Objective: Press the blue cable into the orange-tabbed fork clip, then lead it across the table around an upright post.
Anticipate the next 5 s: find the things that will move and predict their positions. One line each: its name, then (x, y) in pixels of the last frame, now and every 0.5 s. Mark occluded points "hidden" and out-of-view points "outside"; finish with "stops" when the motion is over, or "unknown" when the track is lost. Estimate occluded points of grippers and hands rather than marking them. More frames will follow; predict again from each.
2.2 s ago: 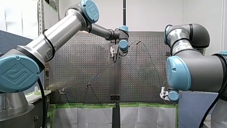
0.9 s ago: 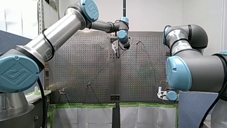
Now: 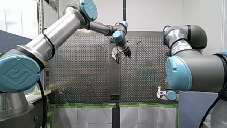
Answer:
robot's left gripper: (129, 55) (130, 51) (128, 37) (129, 32) (135, 35) (136, 34) (134, 35) (130, 35) (130, 35) (129, 34) (126, 26)

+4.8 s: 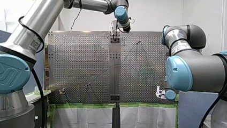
robot's left gripper: (128, 29) (123, 22) (120, 15) (115, 8) (114, 11) (115, 29) (109, 41) (107, 48) (105, 53) (103, 59) (99, 65)

